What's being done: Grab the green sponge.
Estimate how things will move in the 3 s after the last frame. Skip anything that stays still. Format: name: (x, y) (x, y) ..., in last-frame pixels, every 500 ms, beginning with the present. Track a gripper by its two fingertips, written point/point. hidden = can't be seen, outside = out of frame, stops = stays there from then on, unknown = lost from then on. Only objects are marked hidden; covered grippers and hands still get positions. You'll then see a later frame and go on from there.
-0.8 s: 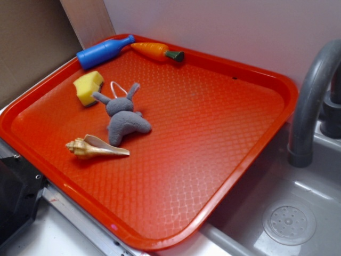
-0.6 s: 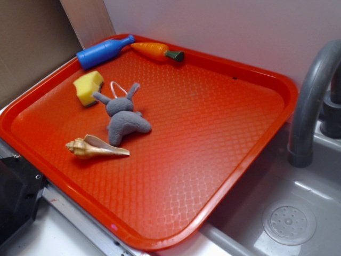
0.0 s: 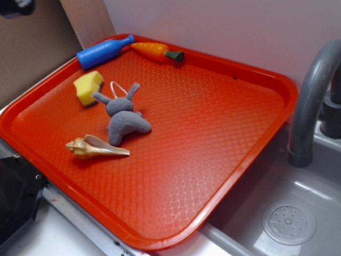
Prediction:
yellow and green sponge: (88, 89) (88, 89) (88, 89) (90, 88) (92, 88) (77, 71) (43, 29)
robot's right gripper: outside/(20, 6) (27, 36)/(68, 26) (58, 56)/(95, 46) (72, 84)/(108, 78) (83, 94)/(112, 89) (80, 94)/(99, 92) (61, 32)/(77, 32)

